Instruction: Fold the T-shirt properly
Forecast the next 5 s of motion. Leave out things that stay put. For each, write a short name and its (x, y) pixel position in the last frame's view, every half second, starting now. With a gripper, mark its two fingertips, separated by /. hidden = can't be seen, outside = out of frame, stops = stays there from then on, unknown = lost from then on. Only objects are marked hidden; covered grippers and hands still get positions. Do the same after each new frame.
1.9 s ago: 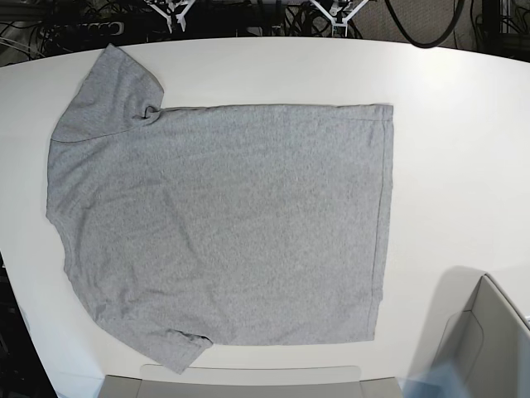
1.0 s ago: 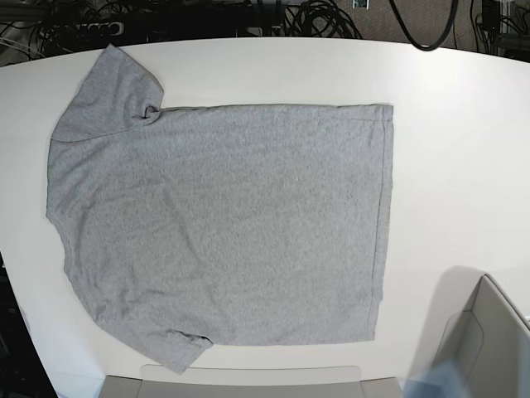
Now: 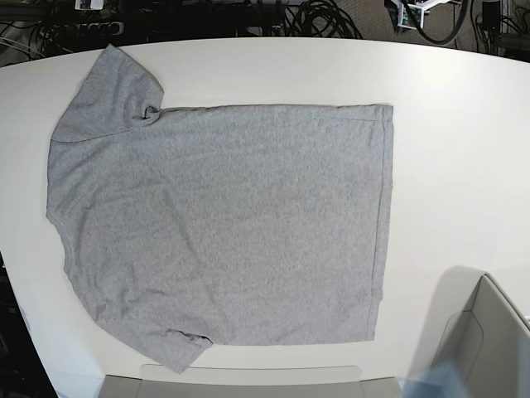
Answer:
robot's left gripper: (389, 11)/(389, 11) (390, 27)/(389, 27) (397, 43)/(389, 41) (396, 48)/(388, 45) (391, 53)/(383, 51) (385, 50)/(377, 47) (385, 50)/(377, 47) (368, 73)/(351, 71) (385, 105)/(373, 108) (376, 105)/(365, 107) (367, 108)/(356, 110)
robot's right gripper: (118, 19)/(117, 19) (79, 67)/(73, 65) (38, 76)/(30, 75) (63, 80)/(55, 79) (69, 85)/(55, 85) (77, 78)/(66, 75) (94, 79)/(84, 76) (97, 83)/(88, 79) stops

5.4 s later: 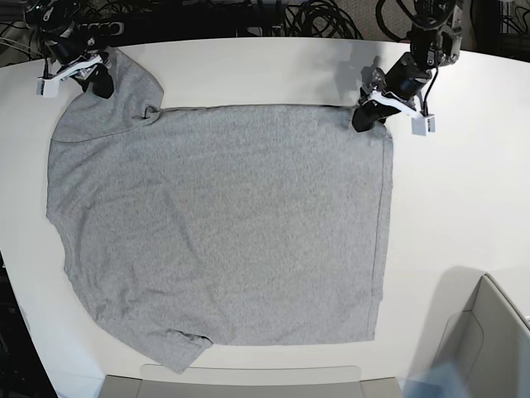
grey T-shirt: (215, 221) (217, 207) (219, 194) (221, 181) (221, 188) (220, 200) (219, 216) (218, 220) (219, 223) (218, 226) (217, 227)
robot's left gripper: (363, 113)/(352, 115) (344, 110)/(344, 110) (368, 103)/(368, 103) (373, 71)/(372, 71) (389, 88)/(388, 88) (386, 118)/(385, 118) (378, 156)/(378, 156) (375, 176)/(375, 176) (380, 186)/(379, 187) (385, 194)/(384, 195) (382, 206)/(381, 206)
robot's right gripper: (108, 89)/(99, 85) (110, 88)/(109, 88) (89, 76)/(88, 75) (67, 59)/(66, 59) (51, 79)/(49, 79) (40, 104)/(39, 104) (44, 142)/(43, 142) (63, 169)/(62, 170) (73, 188)/(72, 188) (76, 192)/(75, 192) (78, 198)/(77, 198)

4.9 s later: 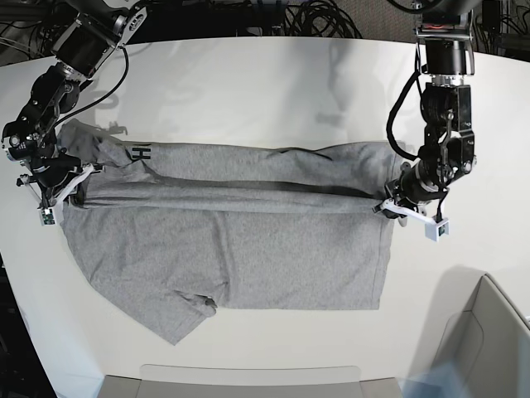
robot's left gripper: (385, 204)/(385, 205) (377, 202)/(369, 205) (374, 202)/(365, 204) (384, 182)/(375, 184) (382, 174)/(373, 175) (381, 174)/(372, 175) (380, 168)/(371, 169) (380, 169)/(371, 170) (384, 168)/(371, 170) (392, 152)/(380, 157) (380, 158)/(378, 159)
robot's right gripper: (75, 200)/(74, 200) (77, 201)/(65, 202) (41, 211)/(30, 209) (46, 141)/(37, 139) (61, 140)/(52, 138) (47, 146)/(40, 144) (63, 151)/(55, 148) (79, 156)/(72, 152) (75, 152)/(67, 150) (75, 151)/(67, 149) (70, 147)/(69, 147)

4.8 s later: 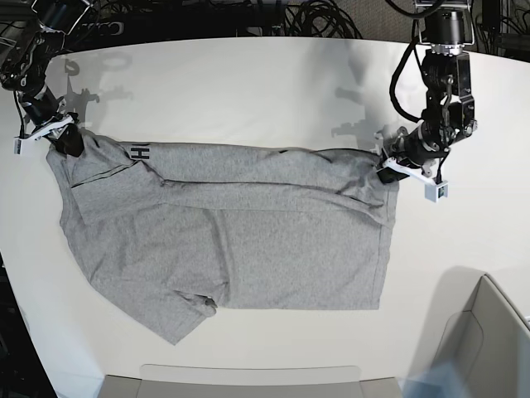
grey T-shirt: (217, 227) (217, 226) (220, 212) (227, 198) (229, 185) (229, 171) (225, 161) stops
robot's left gripper: (385, 160)/(373, 163) (387, 149)/(386, 149) (407, 118)/(407, 119) (405, 84)/(404, 84) (408, 61)/(408, 61) (433, 52)/(429, 52) (435, 52)/(430, 52) (435, 53)/(430, 53) (432, 115)/(423, 116) (431, 173)/(423, 173) (404, 187)/(388, 182)
robot's right gripper: (74, 151)/(67, 148) (61, 152)/(60, 152) (46, 143)/(45, 143) (48, 140)/(47, 140) (47, 120)/(46, 120) (38, 117)/(37, 118) (32, 106)/(31, 106) (25, 120)/(13, 121) (36, 207)/(22, 209) (37, 232)/(22, 233) (63, 233)/(49, 237)

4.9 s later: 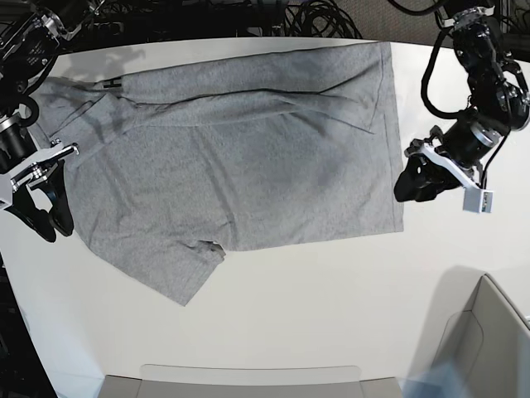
robot's left gripper: (414, 185)/(399, 182) (402, 199)/(386, 194) (486, 304)/(469, 303) (443, 326)/(425, 321) (436, 328)/(430, 327) (457, 325)/(437, 323) (450, 307)/(450, 307) (463, 304)/(445, 303) (450, 293)/(425, 290) (452, 289)/(424, 285) (453, 266)/(426, 261)
robot's right gripper: (62, 232)/(48, 236) (68, 233)/(54, 238) (85, 251)/(69, 258) (171, 226)/(157, 238) (167, 253)/(161, 259) (158, 267)/(158, 267) (158, 267)/(157, 267) (159, 267)/(156, 269) (172, 260)/(154, 273) (154, 292)/(133, 302) (113, 263)/(95, 266)

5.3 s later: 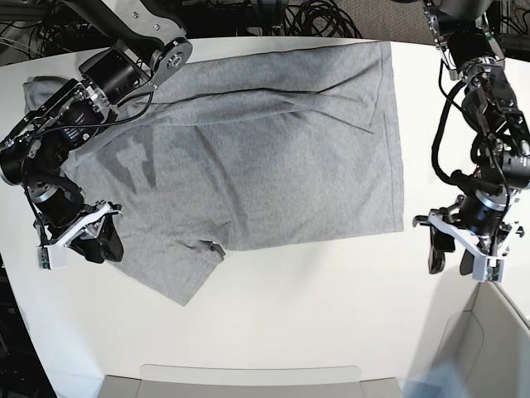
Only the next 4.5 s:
robot's left gripper: (451, 263)/(425, 258) (444, 258)/(418, 250) (436, 246)/(411, 238) (434, 236)/(409, 228) (422, 229)/(422, 229) (432, 233)/(411, 227) (425, 230)/(405, 222) (457, 219)/(436, 218) (450, 200)/(429, 190) (443, 205)/(424, 200)
robot's right gripper: (115, 256)/(100, 256) (144, 260)/(132, 260) (153, 265)/(141, 266) (154, 266)/(142, 267) (131, 264)/(131, 264) (143, 270)/(129, 273) (143, 267)/(129, 270) (116, 246)/(99, 246) (121, 232)/(103, 238) (88, 215)/(75, 216)

